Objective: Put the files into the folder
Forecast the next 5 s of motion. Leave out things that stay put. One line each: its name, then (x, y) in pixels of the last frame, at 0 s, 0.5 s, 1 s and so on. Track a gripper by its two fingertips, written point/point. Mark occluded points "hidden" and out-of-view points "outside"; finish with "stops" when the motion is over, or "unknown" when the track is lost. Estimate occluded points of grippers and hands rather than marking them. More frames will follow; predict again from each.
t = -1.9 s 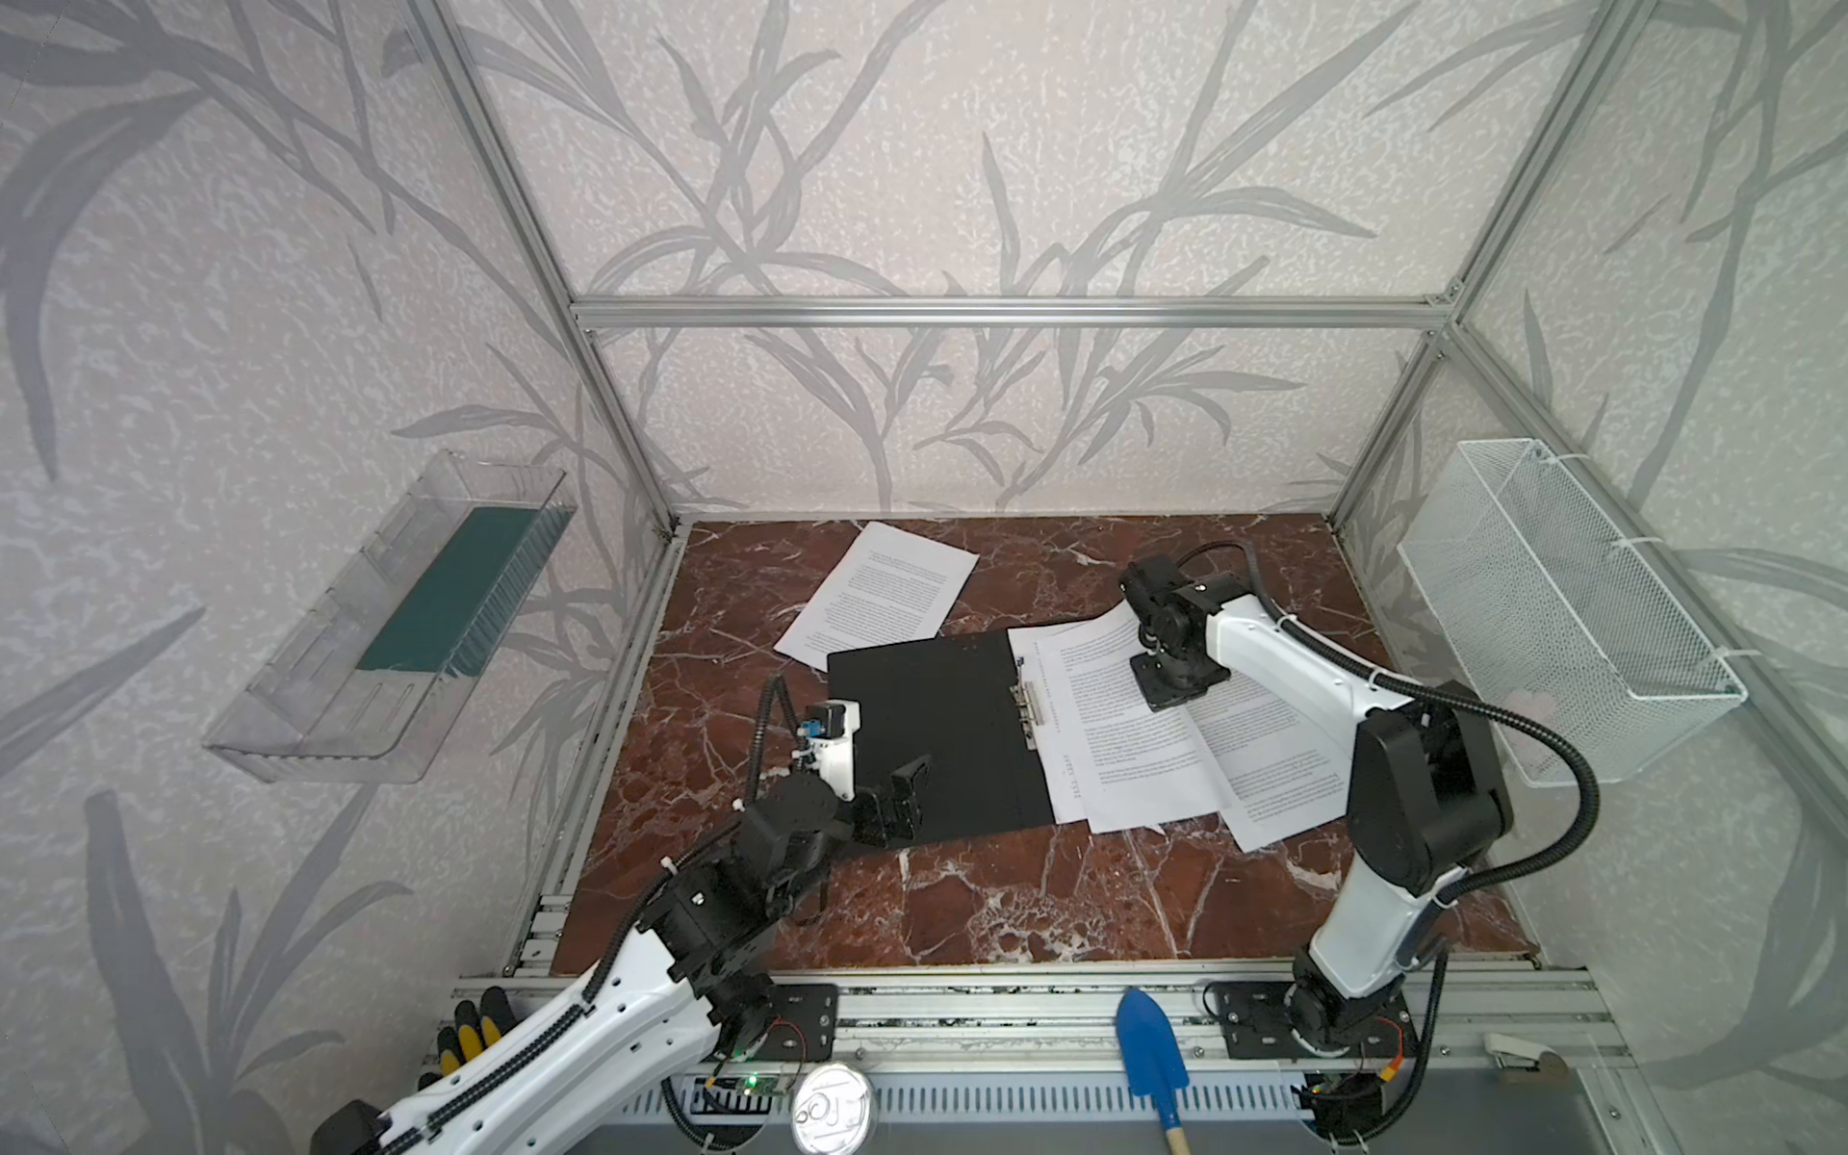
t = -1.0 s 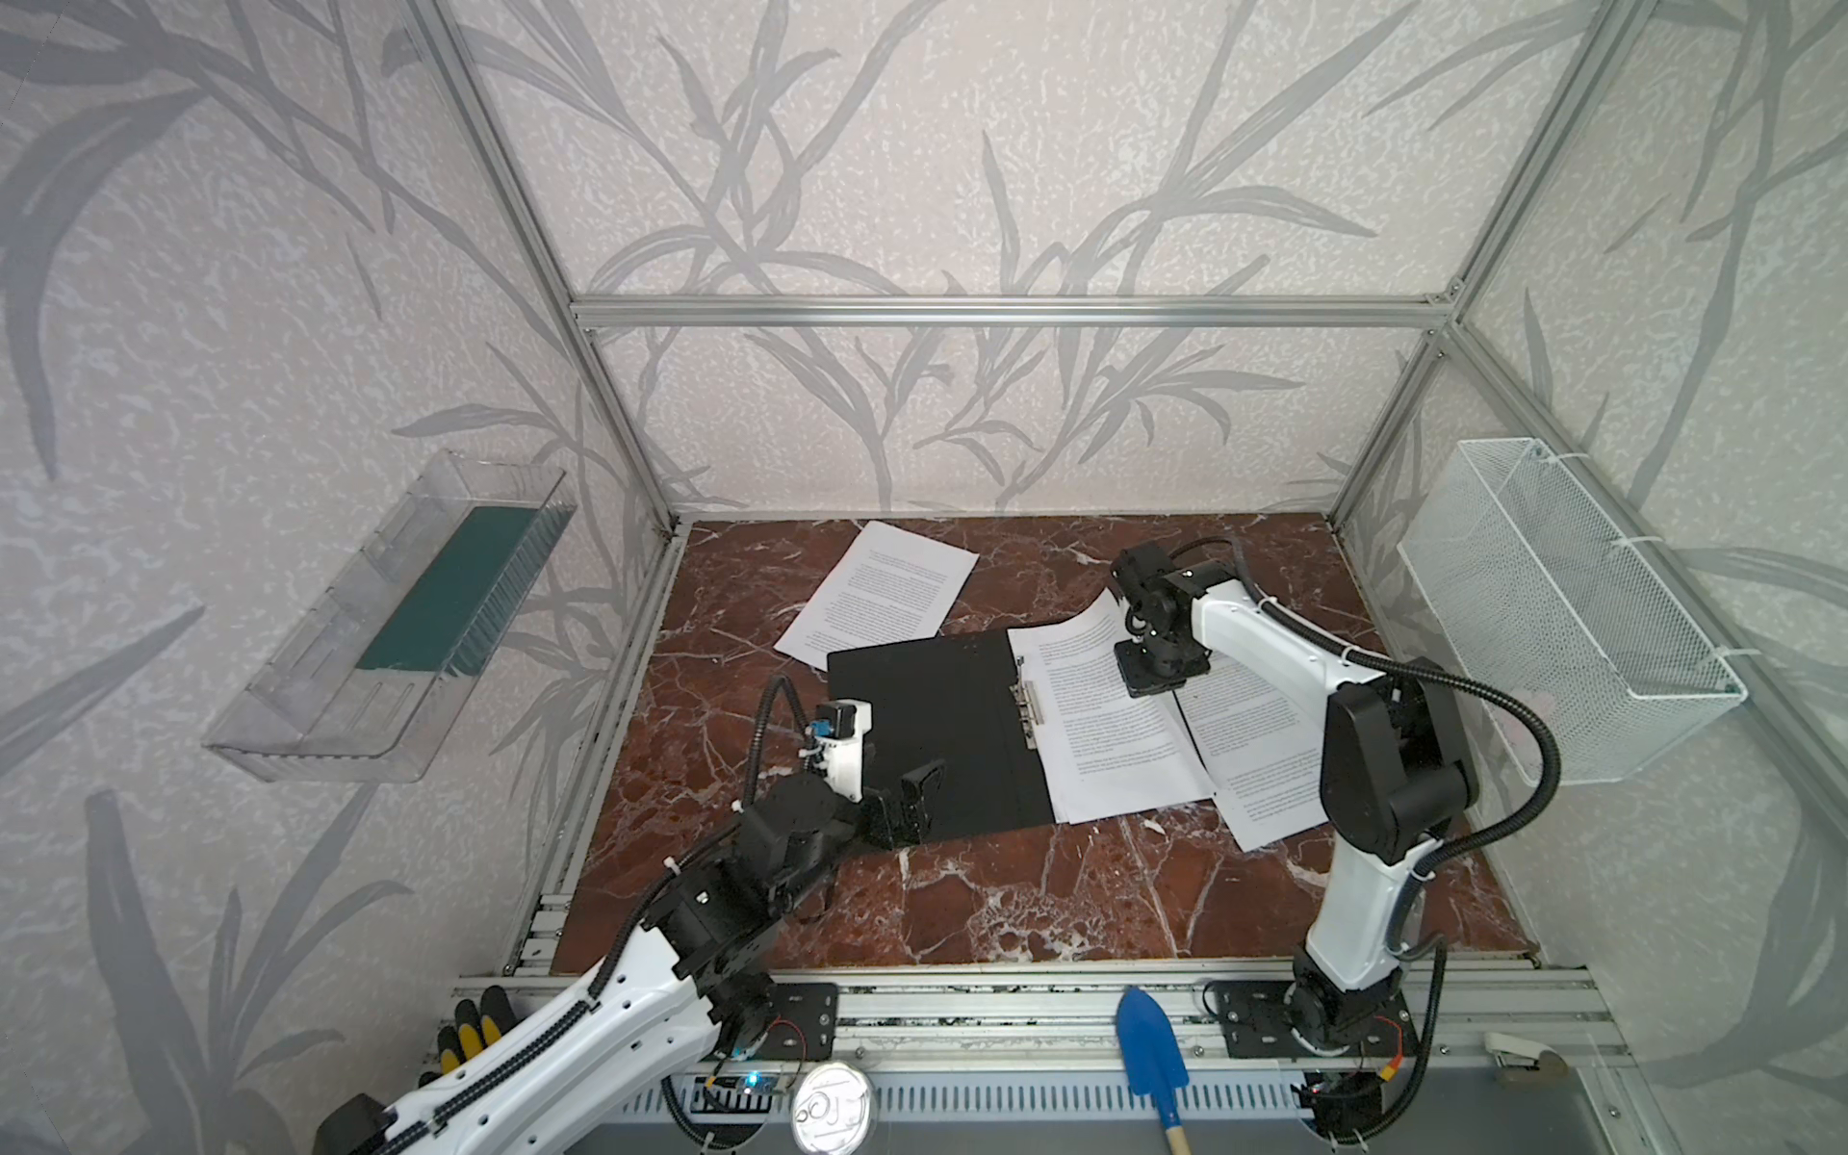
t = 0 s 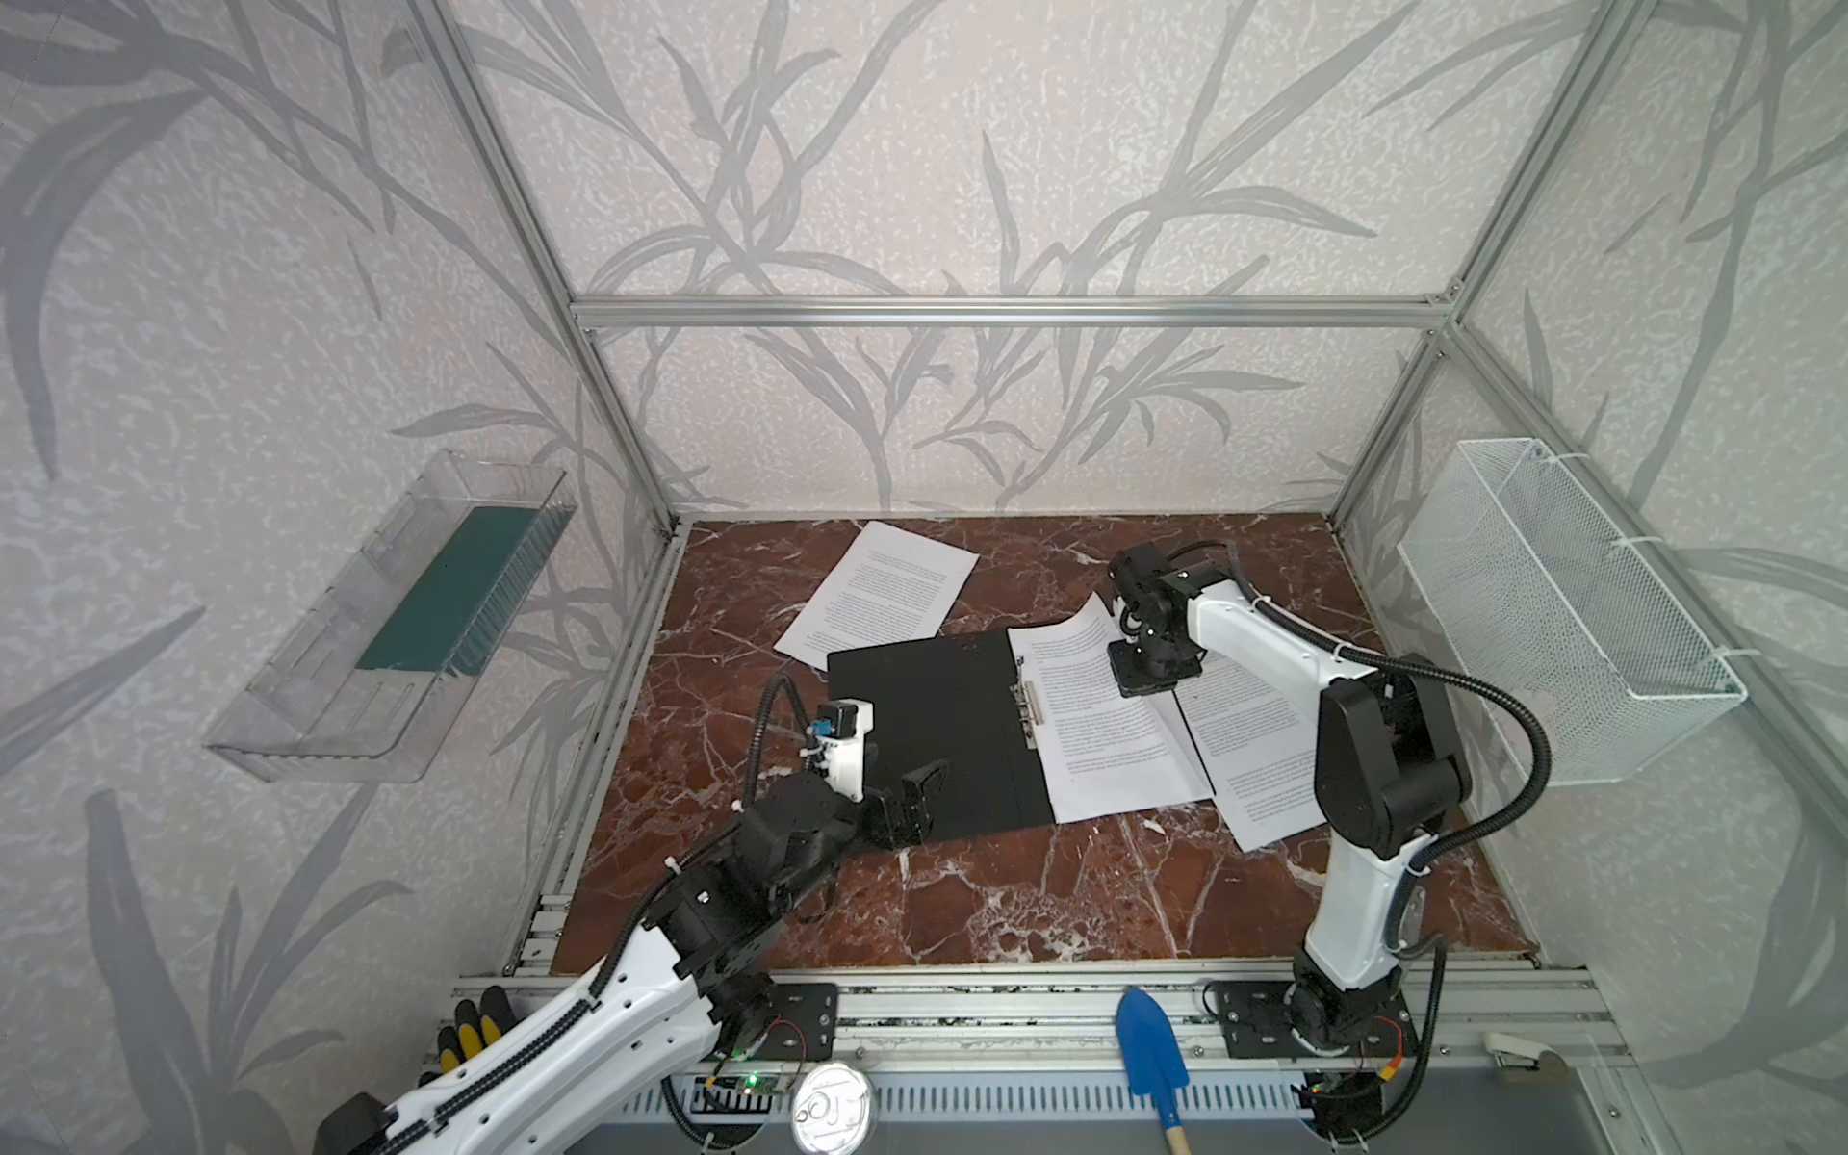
robot's left gripper: (883, 749)/(947, 767) (883, 749)/(947, 767) (883, 750)/(947, 767) (883, 750)/(947, 767) (876, 747)/(941, 763) (830, 754)/(898, 746) (767, 718)/(817, 676) (762, 651)/(795, 610) (782, 636)/(812, 600) (791, 646)/(816, 609) (798, 649)/(818, 613)
robot's right gripper: (1139, 686)/(1139, 686) (1136, 685)/(1136, 685) (1127, 687)/(1143, 683) (1107, 687)/(1170, 674) (1117, 629)/(1188, 619) (1090, 677)/(1153, 669) (1066, 728)/(1124, 713) (1057, 761)/(1109, 741) (1053, 745)/(1100, 724) stops

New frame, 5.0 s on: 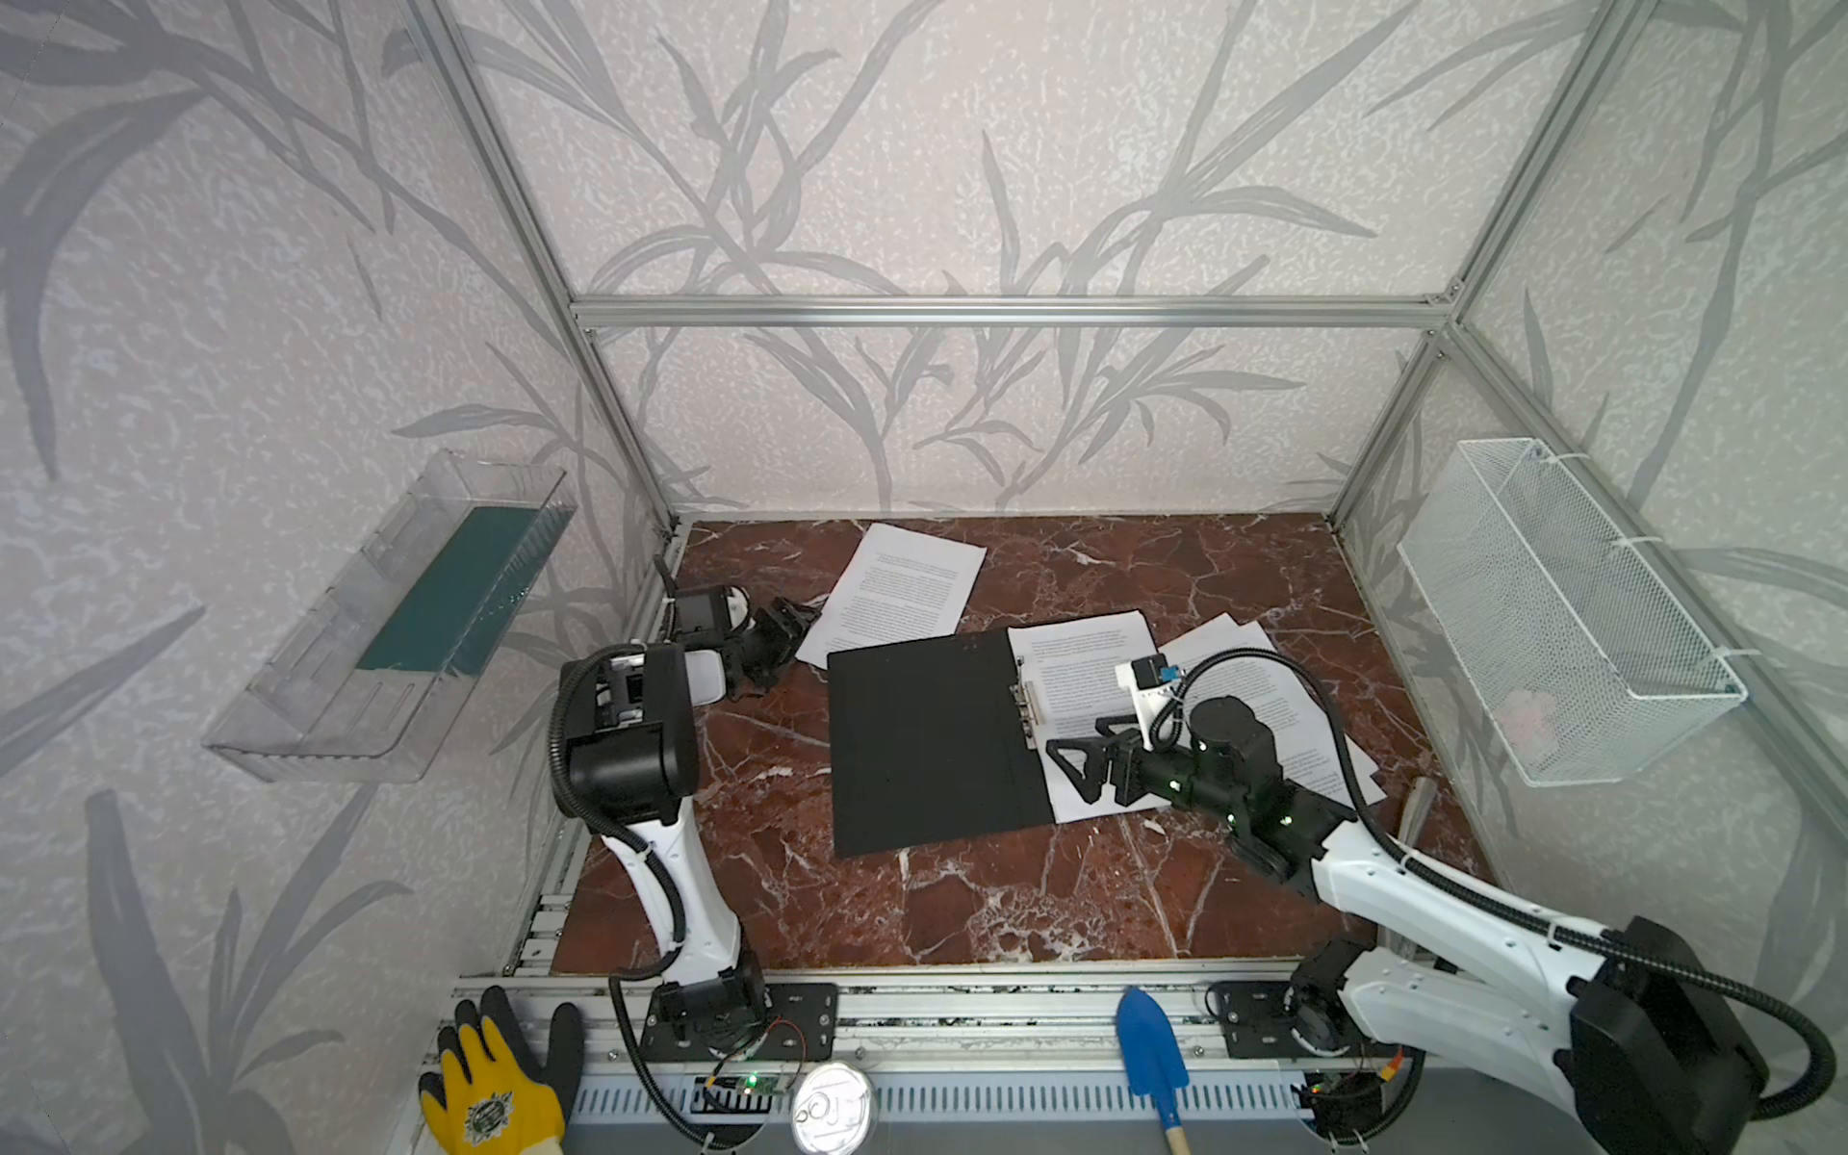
printed paper sheet: (892, 603) (895, 603) (902, 599) (915, 559) (930, 547) (949, 583) (965, 614) (970, 626) (975, 634) (982, 632) (1016, 644)
robot's left gripper: (798, 649)/(818, 613) (817, 647)/(829, 620) (821, 630)/(821, 630) (838, 534)/(838, 534) (894, 542)/(894, 542) (935, 602)/(935, 602) (901, 623)/(901, 623) (909, 626)/(909, 627) (911, 630)/(911, 630) (910, 627)/(910, 627) (855, 590)/(929, 641)
robot's right gripper: (1048, 746)/(1092, 725) (1047, 747)/(1091, 727) (1047, 747)/(1092, 727) (1049, 746)/(1094, 726) (1062, 742)/(1112, 719) (1055, 749)/(1104, 698) (1015, 676)/(1060, 603) (986, 667)/(1006, 588) (974, 637)/(981, 587) (985, 619)/(987, 609) (1001, 598)/(1001, 598)

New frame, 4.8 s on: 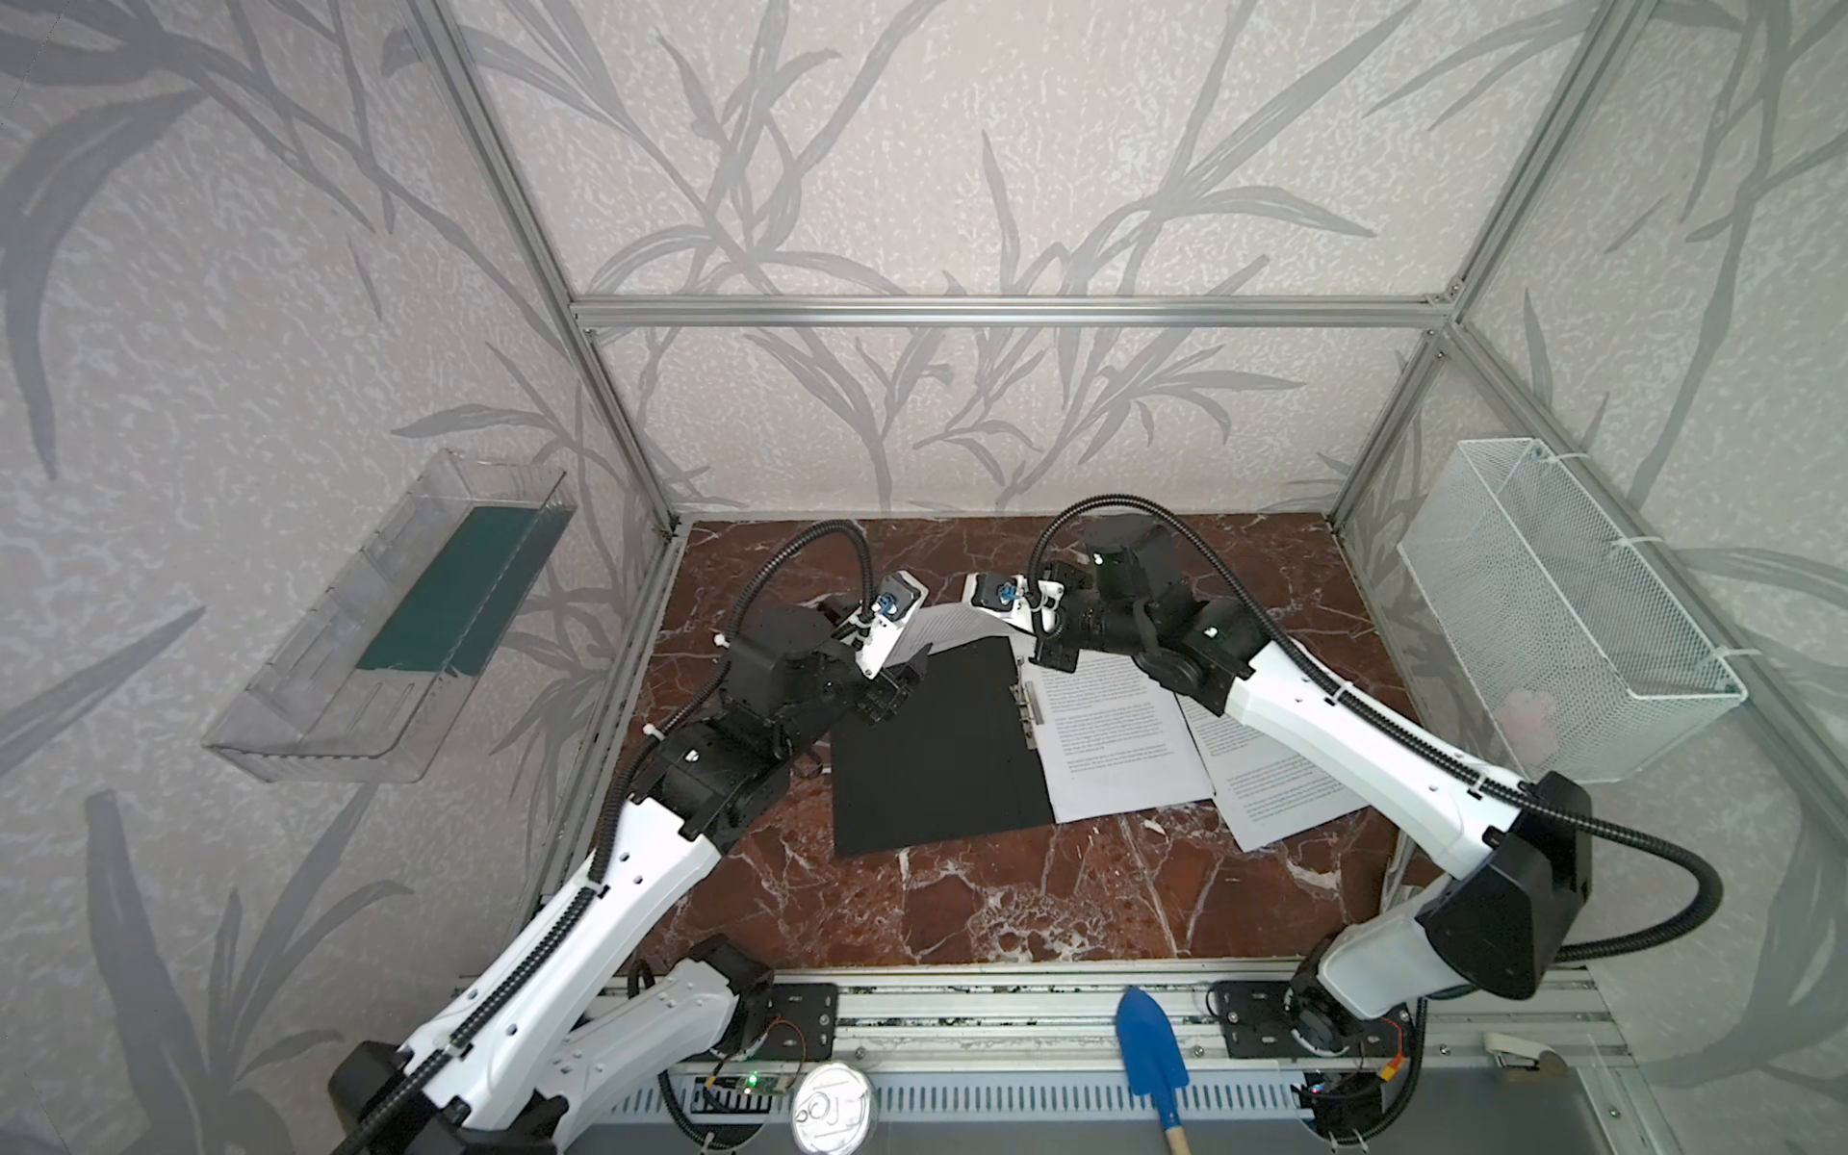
printed paper sheet: (988, 627) (1060, 670) (1132, 713) (1117, 696) (1112, 702) stops
robot's left gripper: (883, 603)/(932, 647) (821, 599)/(904, 631) (870, 615)/(943, 651) (895, 625)/(962, 665) (926, 643)/(985, 688) (930, 645)/(987, 689) stops
robot's right gripper: (988, 607)/(988, 607) (1053, 596)/(1053, 596) (1171, 671)/(1171, 671) (1153, 650)/(1153, 650) (1140, 659)/(1140, 659) (1143, 674)/(1143, 674) (1141, 675)/(1141, 675) (1136, 674)/(1136, 674) (1132, 673)/(1134, 673) (1116, 678)/(1152, 675) (1067, 680)/(1115, 659)

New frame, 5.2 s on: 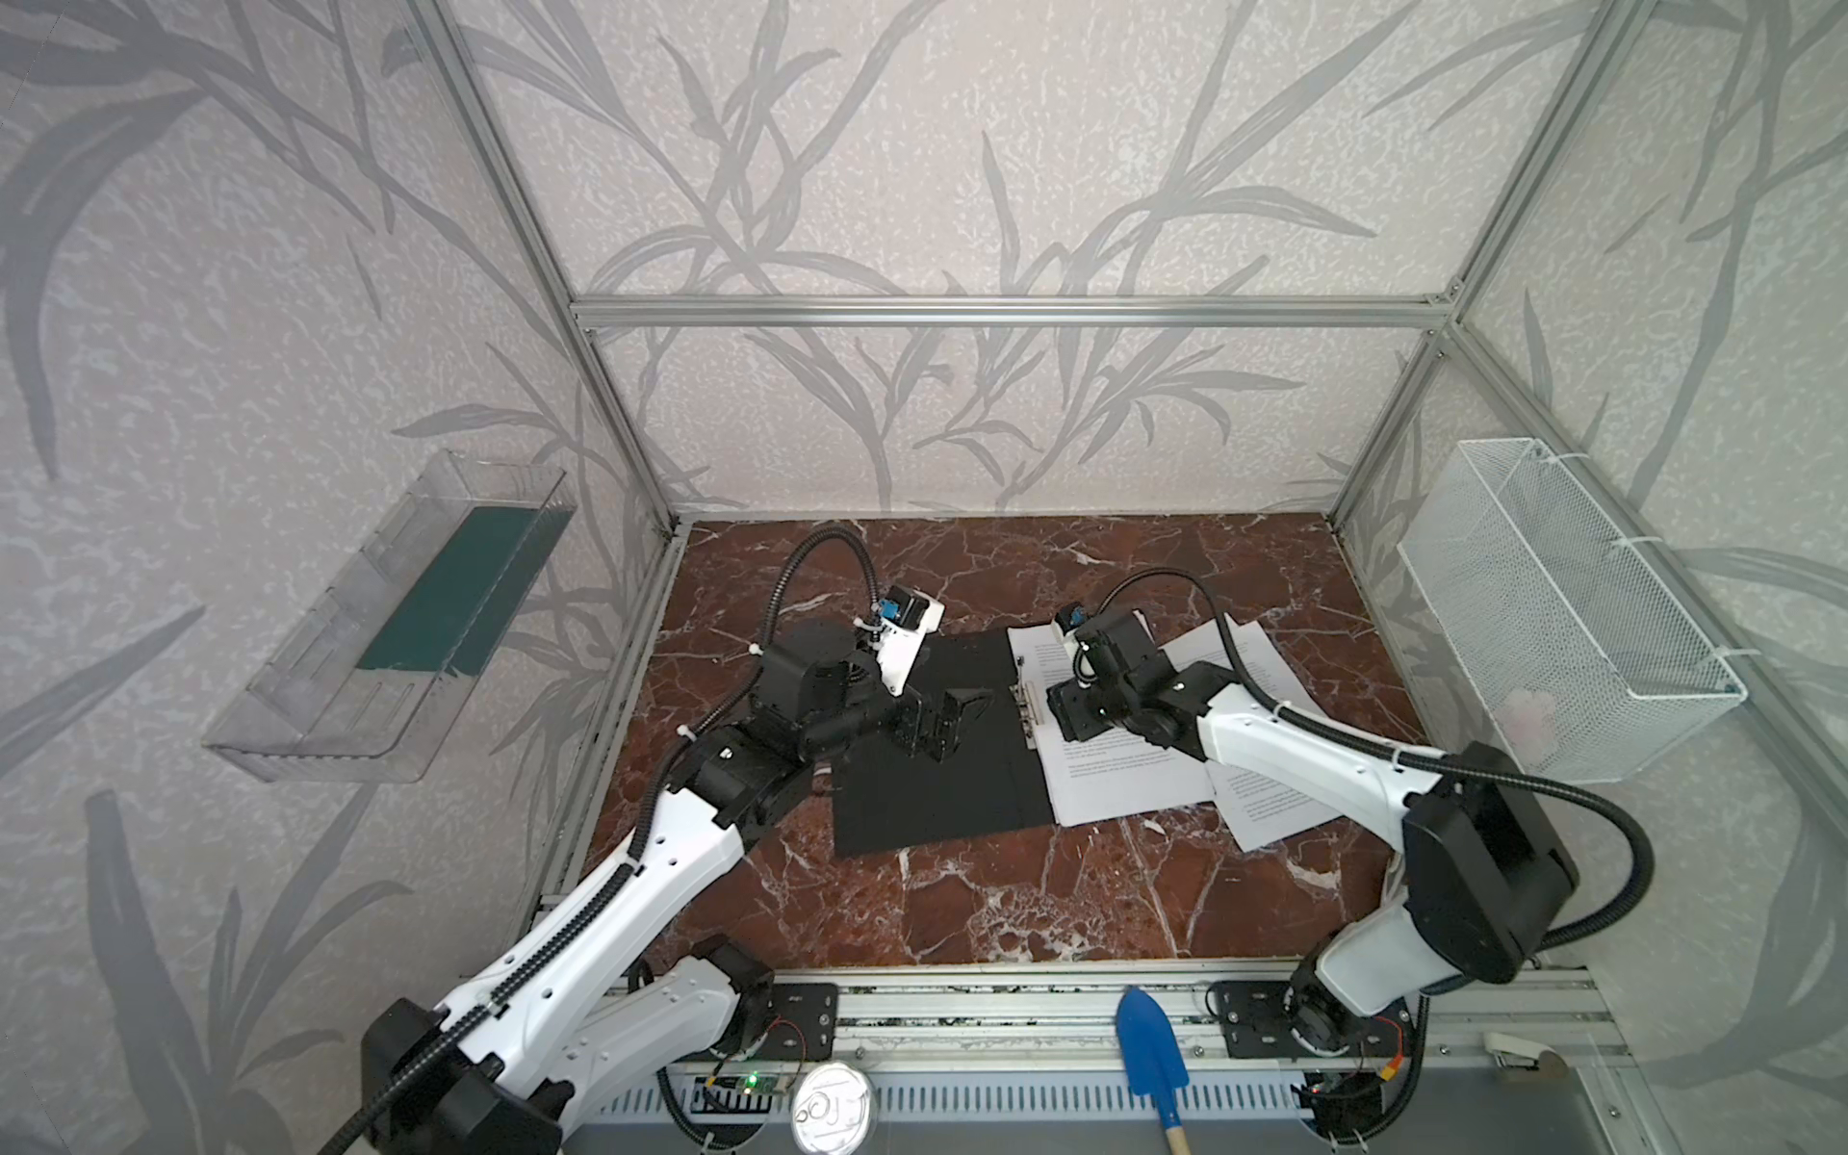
black folder: (1011, 725) (1011, 725) (1011, 725) (1011, 725) (1009, 725) (996, 726) (952, 732) (910, 742) stops
printed paper sheet: (1112, 716) (1112, 716) (1112, 716) (1112, 716) (1110, 716) (1094, 717) (1050, 724) (1011, 733) stops
robot's left gripper: (936, 655)/(992, 698) (936, 652)/(993, 695) (937, 651)/(994, 694) (937, 651)/(994, 694) (937, 651)/(994, 694) (937, 651)/(994, 694) (937, 651)/(994, 694) (936, 651)/(993, 694) (933, 648)/(991, 691) (918, 632)/(983, 655) (1017, 722)/(1078, 741)
robot's right gripper: (1049, 703)/(1090, 684) (1027, 719)/(1057, 705) (1031, 709)/(1052, 701) (1030, 716)/(1045, 711) (1030, 719)/(1039, 717) (1014, 723)/(1021, 721) (963, 722)/(969, 722) (923, 735)/(929, 735) (918, 711)/(962, 704) (1194, 698)/(1259, 724) (1208, 735)/(1266, 772)

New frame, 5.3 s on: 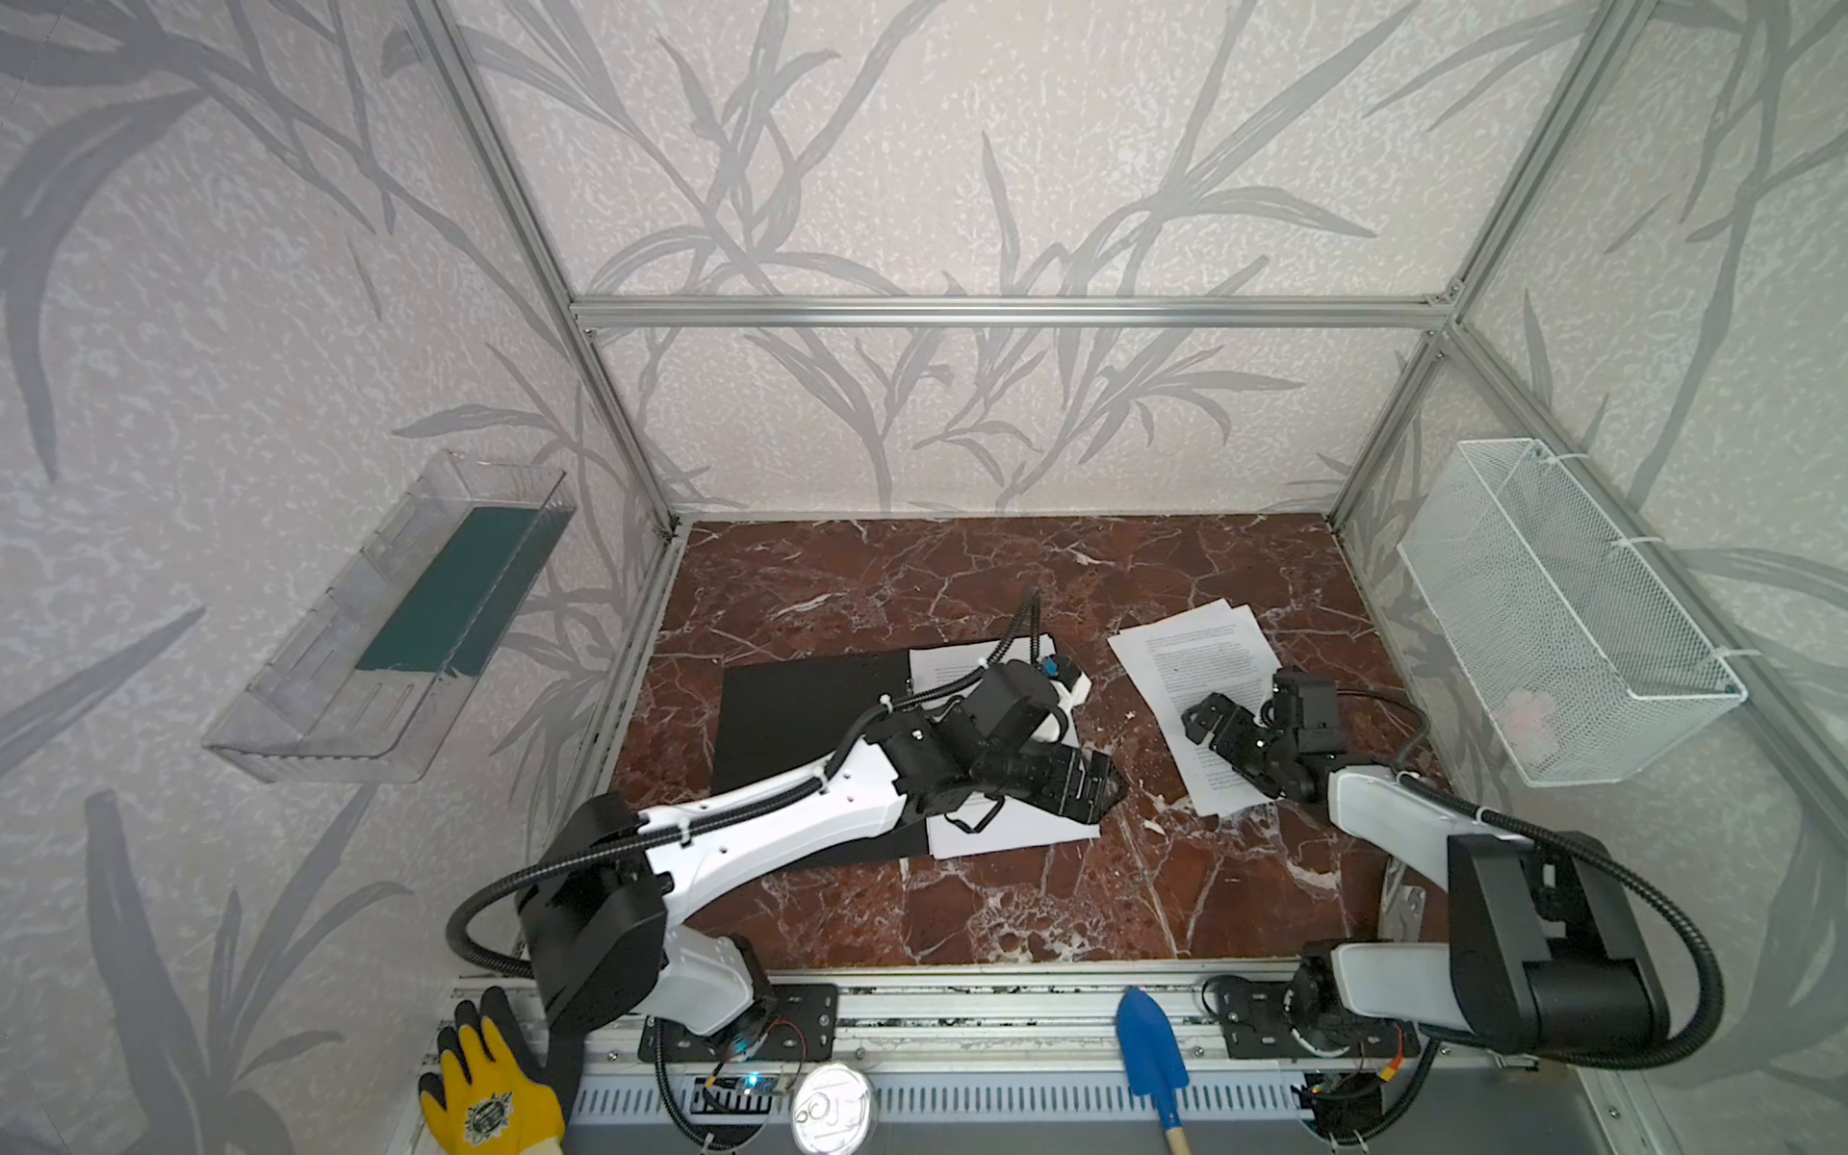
robot's left gripper: (1061, 766)/(1125, 786) (1109, 745)/(1172, 765) (1141, 769)/(1194, 789) (1129, 784)/(1181, 807) (1136, 775)/(1187, 797) (1145, 770)/(1195, 791) (1149, 769)/(1198, 789) (1149, 768)/(1198, 788) (1149, 769)/(1198, 788) (1148, 787)/(1197, 799) (1126, 715)/(1172, 738)
robot's right gripper: (1183, 716)/(1231, 754) (1179, 675)/(1223, 713) (1231, 639)/(1278, 679) (1230, 622)/(1274, 658) (1214, 604)/(1253, 637) (1216, 613)/(1247, 649) (1224, 607)/(1253, 641) (1242, 650)/(1265, 676) (1259, 676)/(1270, 688) (1270, 707)/(1270, 707) (1260, 661)/(1260, 661)

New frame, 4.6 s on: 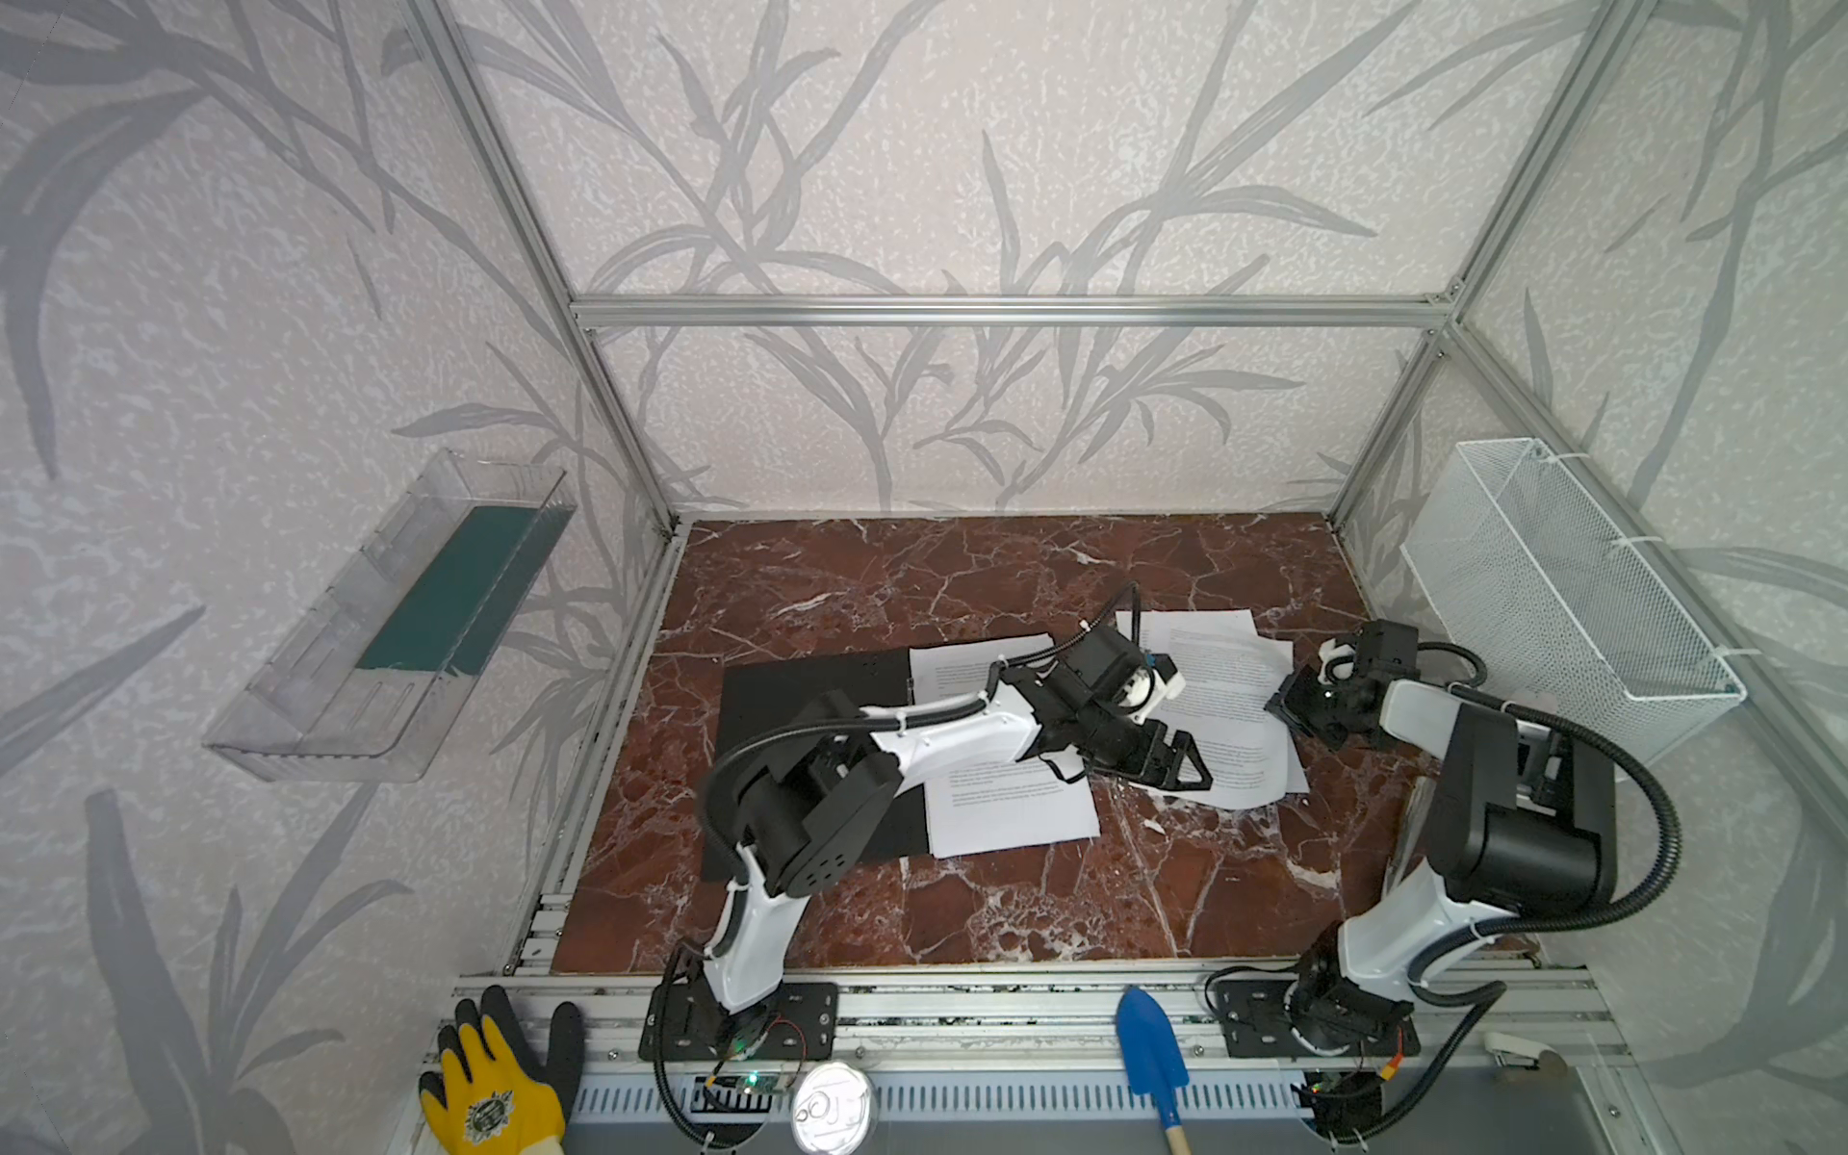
printed paper sheet: (1204, 716) (1216, 667) (1126, 624) (1008, 661) (1010, 717) (1005, 739) stops
robot's left gripper: (1162, 775)/(1210, 784) (1080, 709)/(1131, 738) (846, 733)/(918, 769) (811, 774)/(884, 807) (819, 779)/(890, 815) stops
robot's right gripper: (1268, 706)/(1268, 706) (1257, 641)/(1257, 641) (1111, 608)/(1111, 608) (1045, 633)/(1045, 633) (1057, 714)/(1057, 714) (1050, 710)/(1050, 710) (1046, 712)/(1046, 712) stops

